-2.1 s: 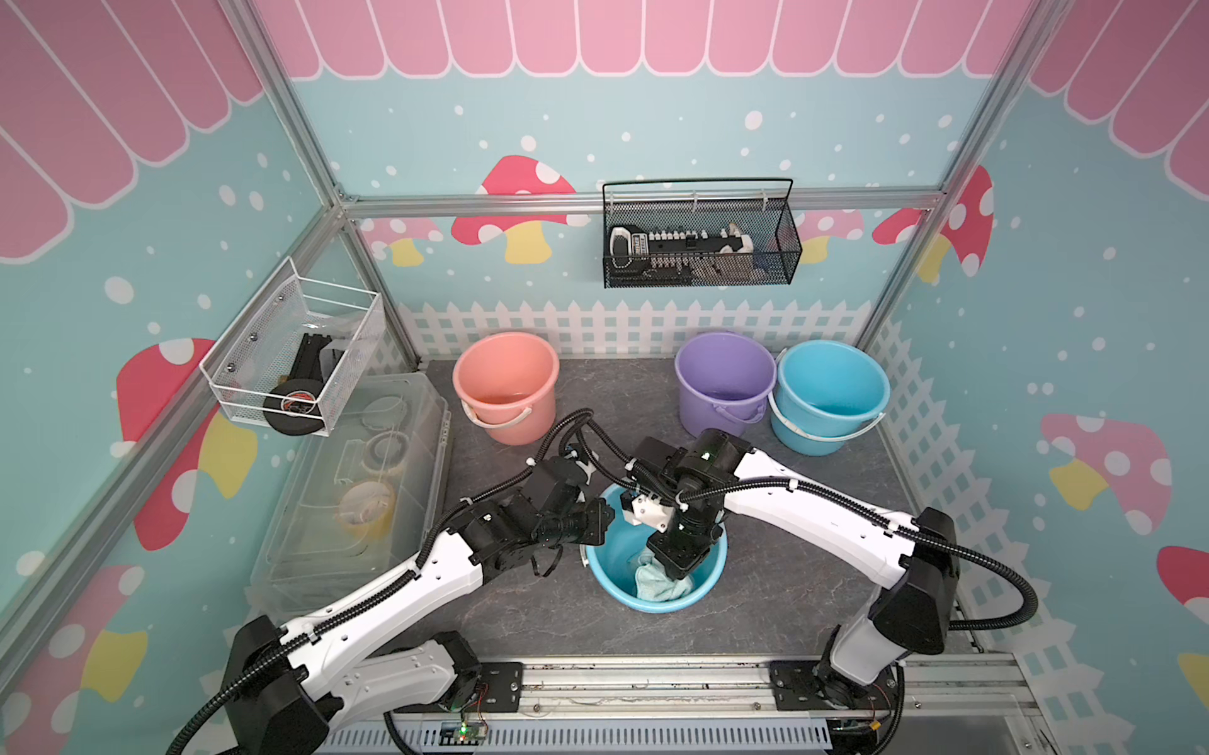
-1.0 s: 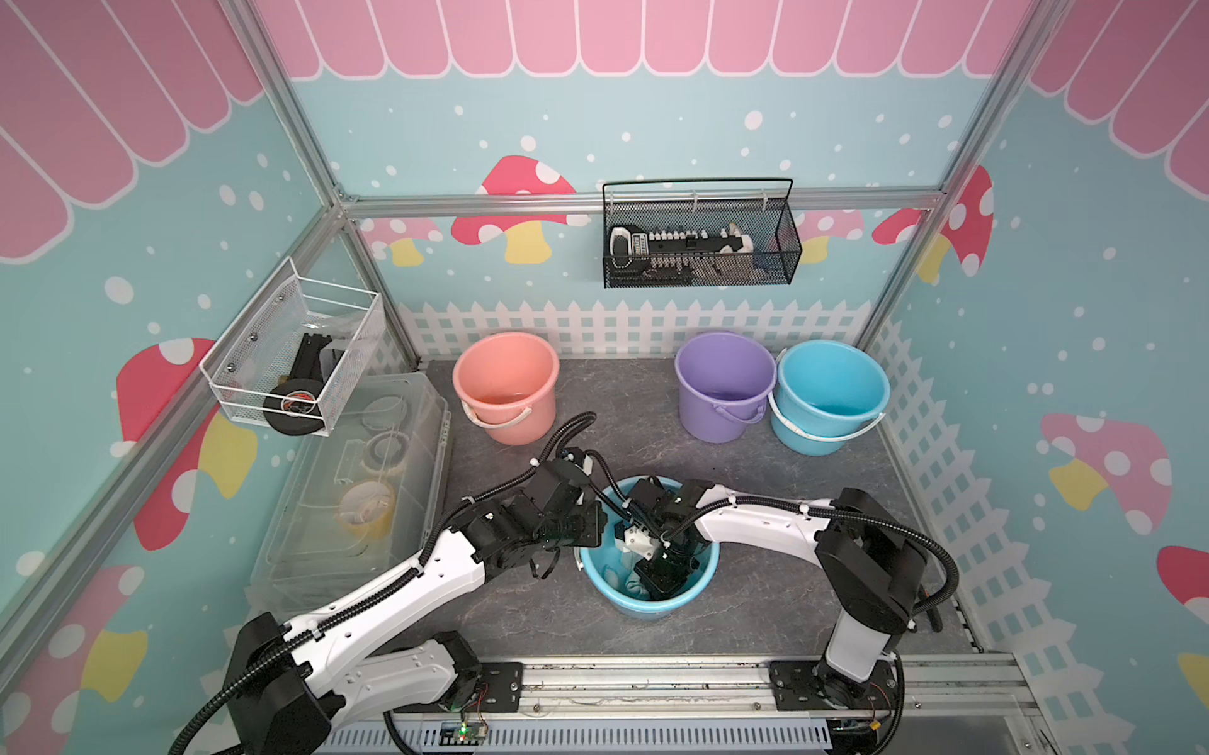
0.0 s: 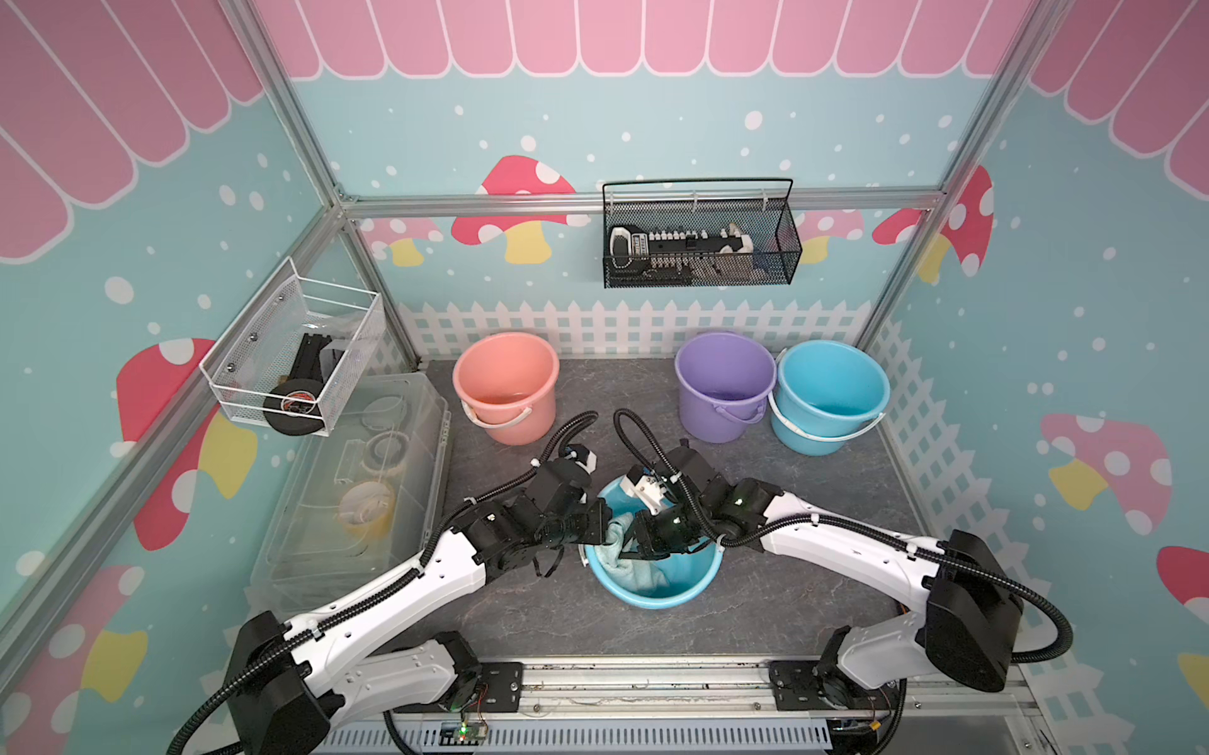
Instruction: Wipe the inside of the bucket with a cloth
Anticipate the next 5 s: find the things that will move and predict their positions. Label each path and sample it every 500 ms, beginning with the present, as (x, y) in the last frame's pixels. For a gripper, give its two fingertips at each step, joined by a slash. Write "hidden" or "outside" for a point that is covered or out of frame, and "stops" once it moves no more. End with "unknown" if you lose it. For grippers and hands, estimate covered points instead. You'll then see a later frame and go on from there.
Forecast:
pale green cloth: (631, 555) (637, 541) (657, 521) (649, 519) (653, 527) (671, 544) (669, 539) (651, 519) (642, 506) (681, 535) (680, 574)
robot's right gripper: (616, 551)/(617, 551) (630, 548)/(631, 548) (651, 497)/(652, 496) (649, 502)/(649, 501) (640, 514)/(639, 514) (636, 542)/(635, 541) (647, 527)/(646, 526) (644, 499)/(643, 498) (636, 490)/(634, 489) (688, 496)/(687, 495) (692, 580)/(691, 578)

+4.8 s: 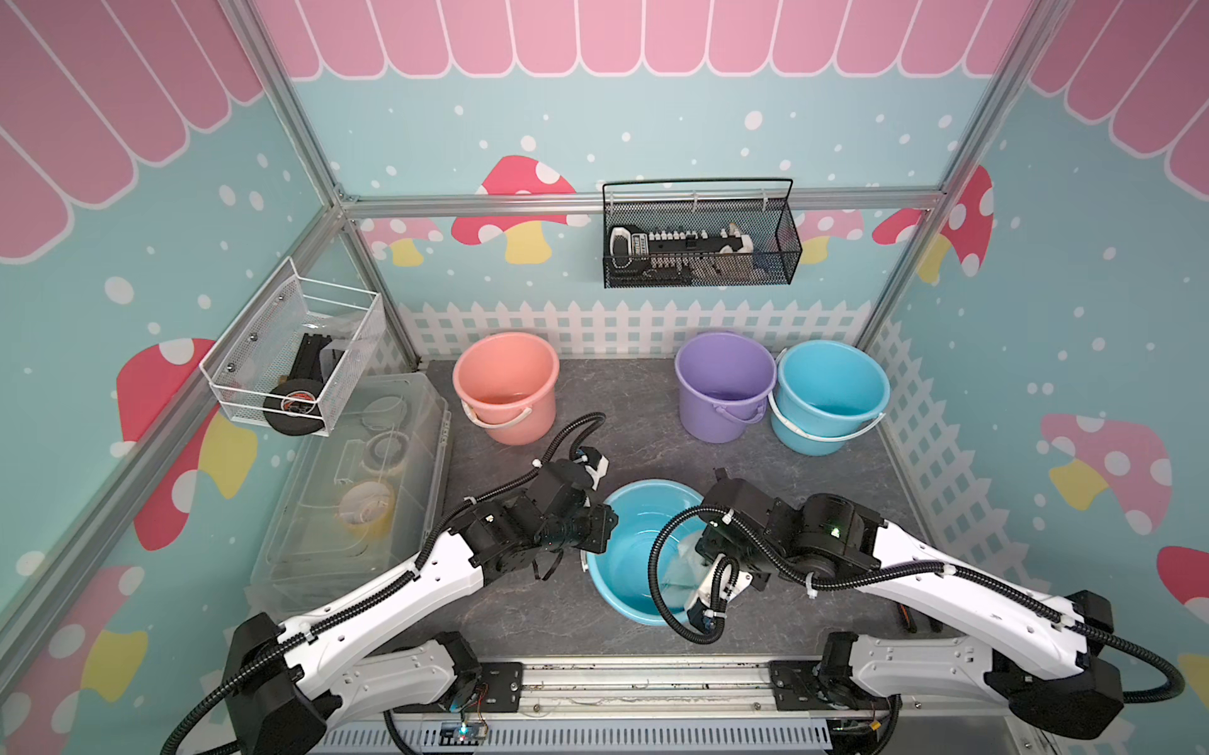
blue bucket: (657, 553) (654, 551) (655, 551) (656, 547) (656, 548) (657, 553) (656, 553) (657, 552) (657, 547) (660, 535) (657, 517)
pale green cloth: (693, 568) (661, 583) (646, 556) (649, 531) (674, 539) (670, 578) (645, 571) (645, 536) (672, 525) (675, 565) (638, 540)
robot's left gripper: (610, 519)/(616, 520) (610, 520)/(615, 521) (610, 520)/(615, 521) (608, 517)/(614, 518) (612, 514)/(618, 515) (612, 518)/(618, 520) (613, 518)/(618, 520) (614, 518)/(620, 520) (612, 516)/(617, 517) (613, 503)/(619, 504) (610, 494)/(616, 494)
robot's right gripper: (709, 549)/(707, 548) (640, 587)/(638, 585) (621, 528)/(620, 526) (637, 491)/(636, 490) (694, 503)/(692, 502) (701, 583)/(700, 582) (630, 577)/(628, 576) (641, 492)/(640, 490) (687, 493)/(686, 492) (711, 561)/(709, 560) (641, 530)/(641, 529)

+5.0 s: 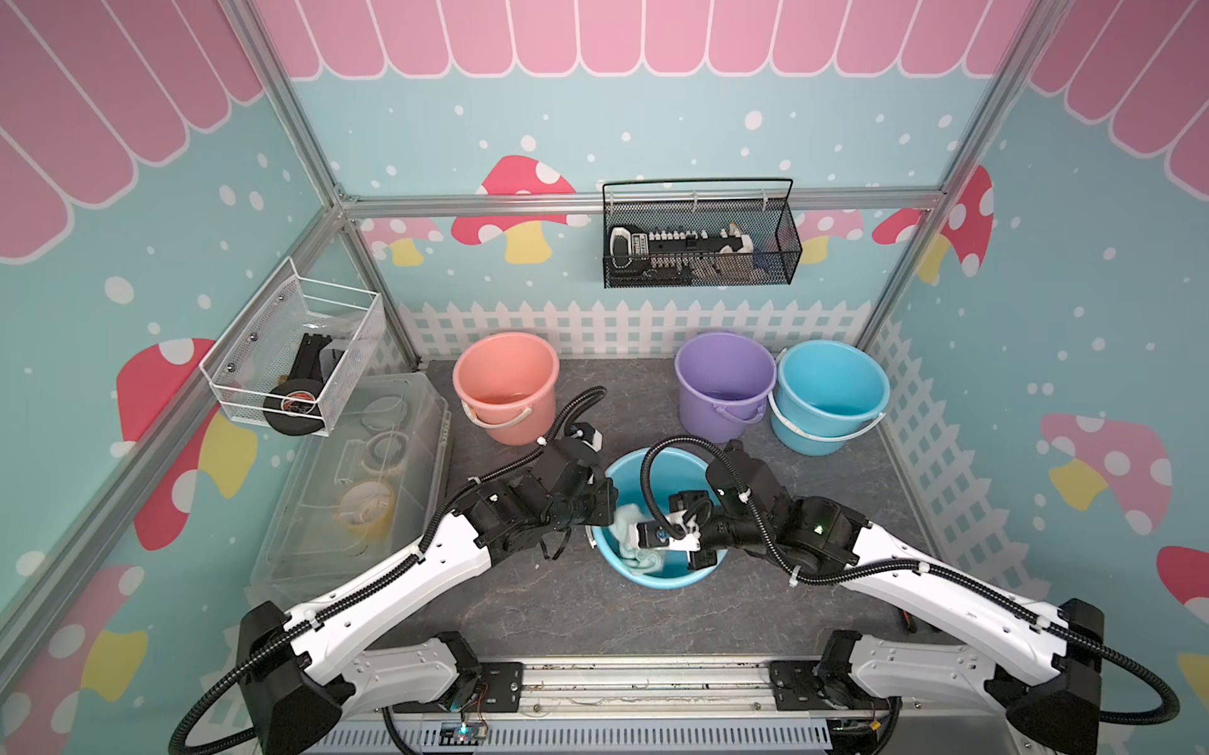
blue bucket: (657, 517) (631, 470) (622, 417) (605, 391) (620, 380) stops
pale green cloth: (638, 540) (665, 406) (731, 377) (730, 391) (738, 393) (757, 396) (784, 394) (806, 392) (812, 391) stops
robot's left gripper: (610, 494)/(616, 494) (579, 459)/(584, 457) (575, 406)/(579, 405) (558, 380)/(563, 378) (574, 373)/(579, 370) (561, 368)/(576, 361) (601, 349)/(617, 340) (667, 382)/(688, 370) (682, 384)/(699, 371) (689, 390)/(698, 383) (680, 404)/(684, 402)
robot's right gripper: (641, 530)/(641, 529) (698, 384)/(700, 382) (752, 367)/(754, 366) (757, 372)/(759, 371) (766, 371)/(768, 370) (776, 372)/(778, 371) (813, 363)/(815, 362) (835, 358)/(837, 358) (845, 357)/(847, 357) (851, 361)/(853, 360) (852, 366)/(854, 365)

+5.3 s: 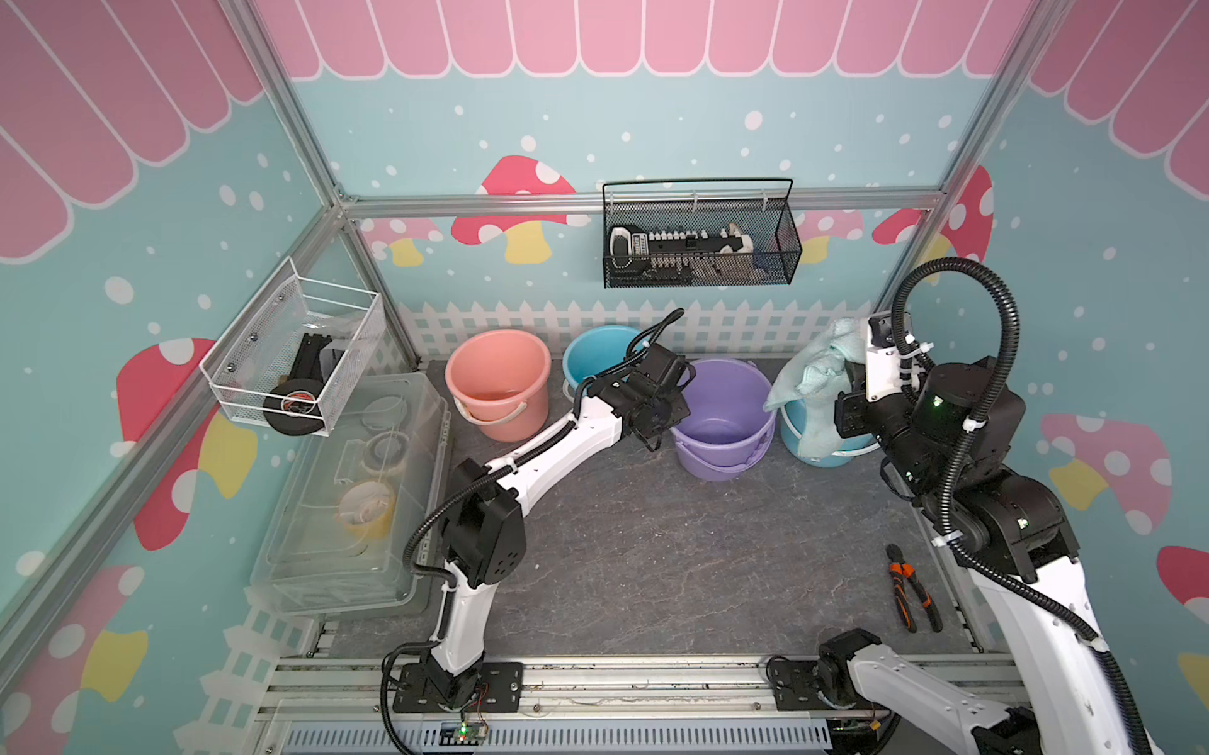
purple bucket: (722, 419) (696, 462) (663, 502) (658, 510) (656, 519) (659, 524) (659, 532) (661, 541) (664, 549) (665, 557) (662, 562)
pale green cloth: (818, 387) (763, 399) (682, 449) (657, 496) (654, 517) (655, 522) (656, 536) (656, 552) (656, 565) (657, 573) (656, 578)
robot's left gripper: (669, 414)/(673, 412) (641, 450)/(645, 449) (610, 482)/(615, 481) (607, 490)/(611, 490) (605, 498)/(610, 498) (608, 501)/(613, 501) (610, 504)/(615, 504) (617, 510)/(621, 511) (619, 516)/(624, 517) stops
robot's right gripper: (849, 359)/(851, 359) (792, 359)/(793, 359) (696, 414)/(697, 414) (660, 475)/(661, 475) (675, 503)/(676, 502) (654, 516)/(682, 501) (675, 524)/(690, 482) (680, 554)/(660, 516) (666, 561)/(638, 527) (673, 581)/(641, 544) (662, 578)/(648, 561)

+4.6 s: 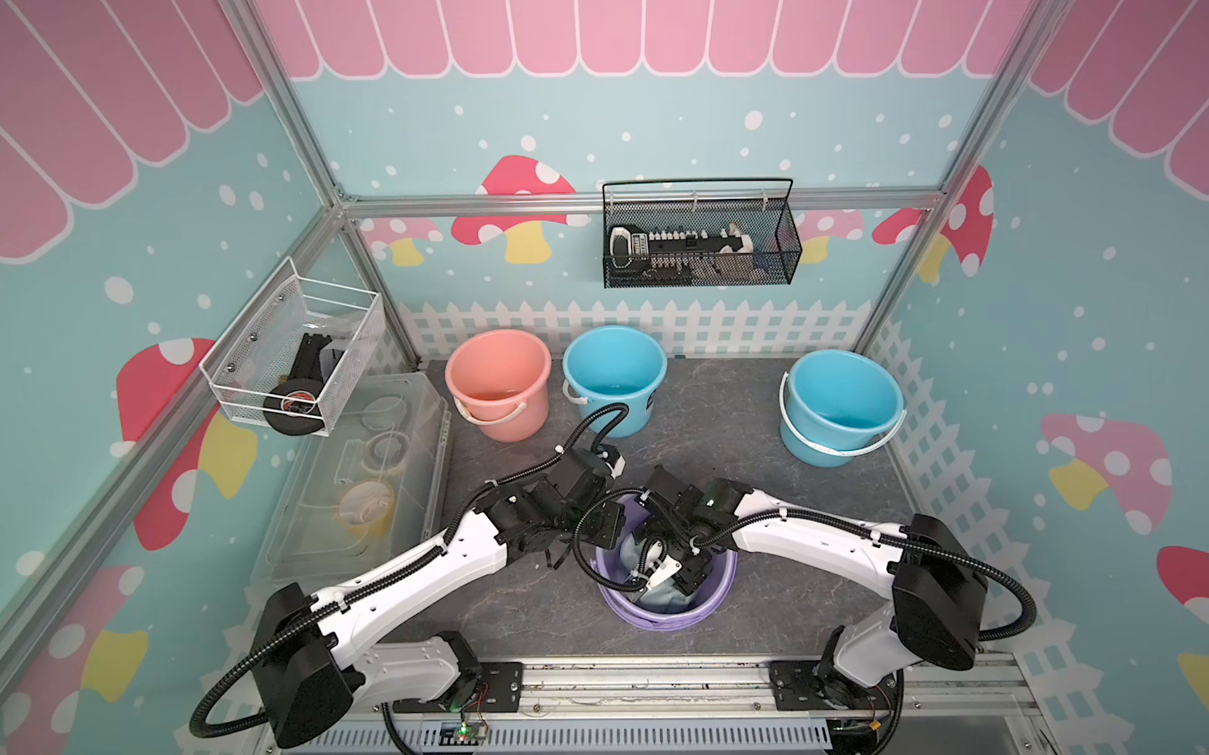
pale green cloth: (657, 574) (656, 579) (654, 570) (659, 552) (662, 544) (658, 558) (665, 581) (666, 599) (654, 592) (658, 564) (672, 587)
robot's right gripper: (674, 582)/(641, 544) (657, 573)/(649, 562) (646, 543)/(645, 541) (649, 516)/(648, 514) (664, 501)/(662, 498) (647, 528)/(645, 526) (671, 546)/(669, 544) (663, 603)/(662, 602) (631, 570)/(631, 569) (660, 528)/(659, 526) (681, 564)/(680, 562)

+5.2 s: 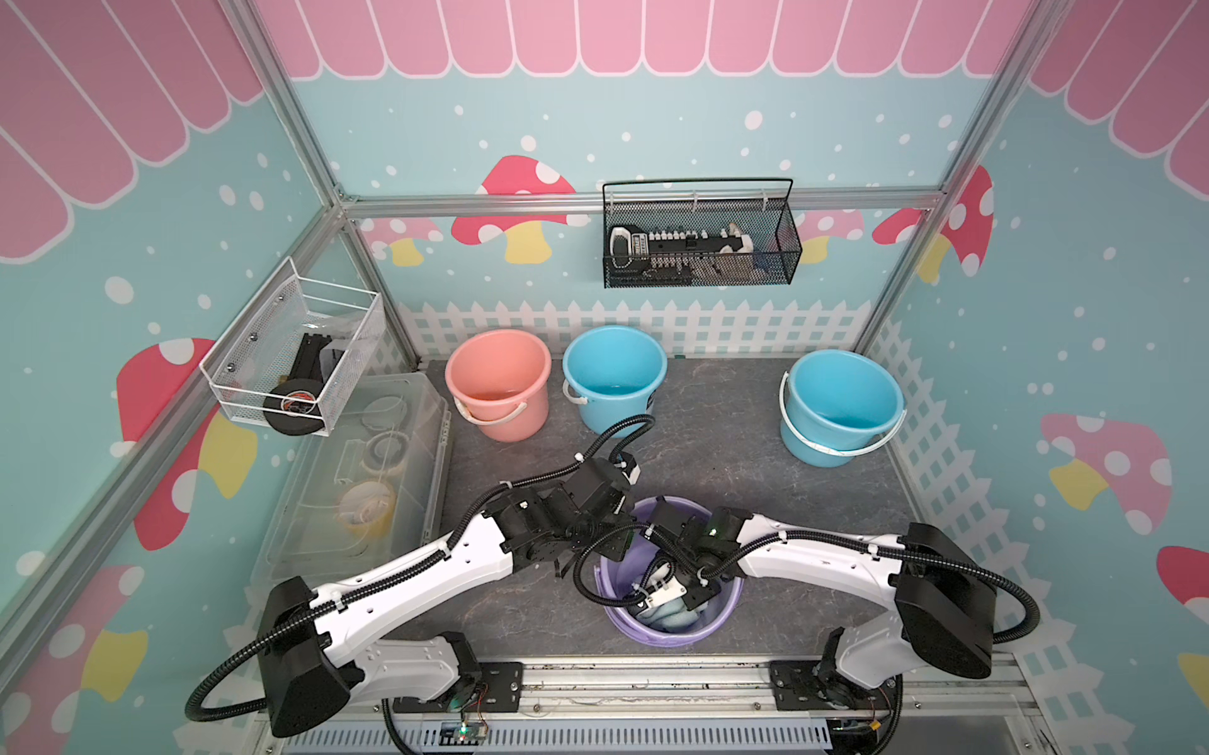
pale green cloth: (673, 596) (644, 598) (654, 564) (683, 579) (669, 596) (663, 576) (676, 530) (667, 529) (657, 540) (665, 559) (688, 546)
robot's right gripper: (673, 589)/(672, 587) (630, 587)/(629, 585) (652, 529)/(651, 527) (687, 554)/(686, 552) (658, 603)/(657, 601) (644, 558)/(644, 556) (679, 509)/(678, 507) (667, 497)/(666, 496) (649, 520)/(648, 519) (655, 530)/(654, 529) (688, 508)/(687, 507)

